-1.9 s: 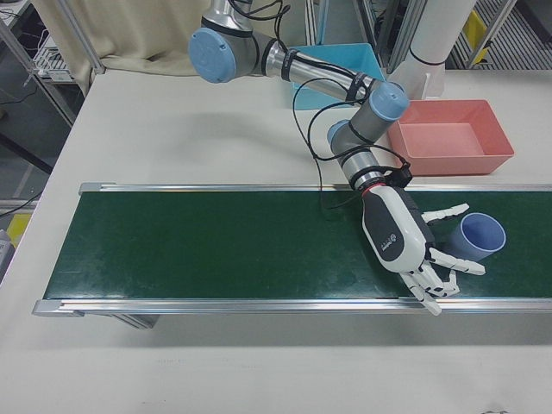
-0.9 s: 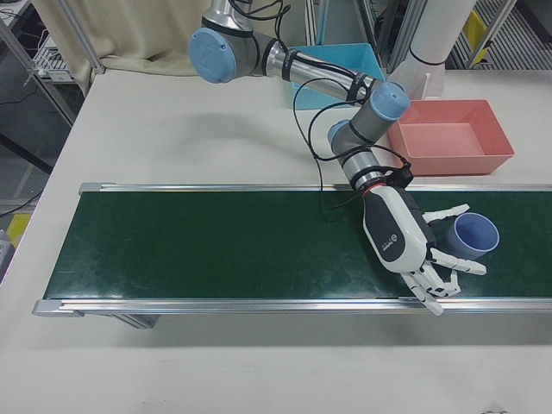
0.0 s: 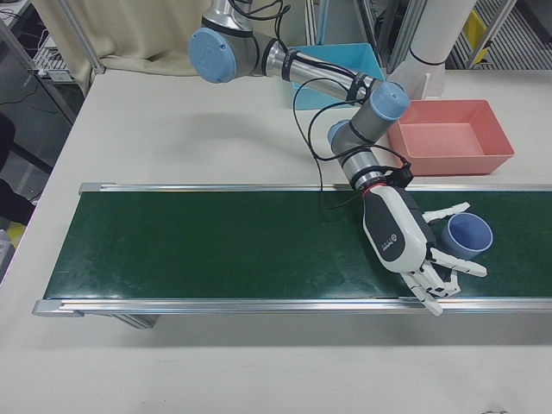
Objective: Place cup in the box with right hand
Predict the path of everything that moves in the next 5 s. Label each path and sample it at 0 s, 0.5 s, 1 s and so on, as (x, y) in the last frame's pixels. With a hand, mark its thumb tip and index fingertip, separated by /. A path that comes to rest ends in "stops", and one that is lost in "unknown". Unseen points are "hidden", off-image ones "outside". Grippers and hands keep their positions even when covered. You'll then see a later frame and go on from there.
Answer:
blue cup: (464, 237) (463, 237) (460, 234) (458, 231) (467, 207) (491, 162) (501, 123) (500, 102) (488, 106) (477, 110) (474, 114)
robot hand: (468, 204)/(486, 273) (470, 204)/(487, 270) (463, 206)/(486, 260) (455, 208)/(484, 248) (461, 190)/(497, 218) (485, 148)/(527, 167) (494, 113)/(535, 122) (493, 95)/(531, 99) (481, 98)/(515, 104) (470, 101)/(499, 110) (467, 104)/(495, 115)

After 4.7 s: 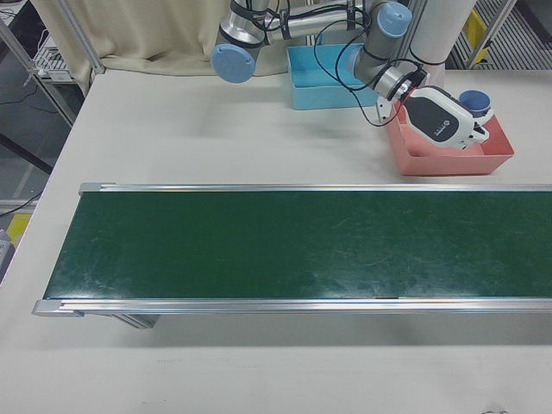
blue cup: (472, 112) (475, 116) (477, 119) (474, 115) (471, 111) (466, 118) (460, 130) (464, 131) (470, 129) stops
robot hand: (465, 103)/(492, 112) (468, 105)/(498, 117) (471, 108)/(502, 120) (468, 105)/(498, 116) (466, 102)/(495, 111) (463, 100)/(500, 113) (461, 97)/(507, 117) (450, 114)/(493, 128) (439, 133)/(475, 140) (414, 165)/(448, 167) (374, 207)/(408, 209)

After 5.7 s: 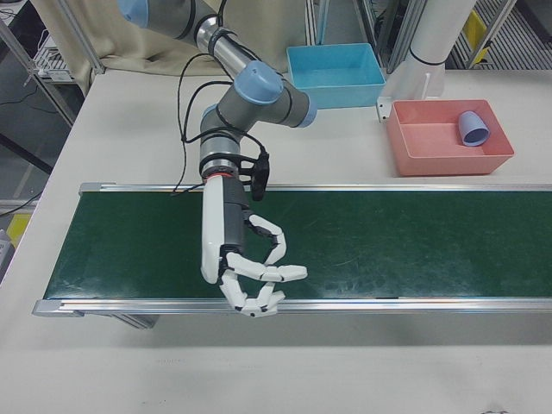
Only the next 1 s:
robot hand: (268, 263)/(306, 272) (160, 253)/(188, 264) (64, 245)/(83, 257)

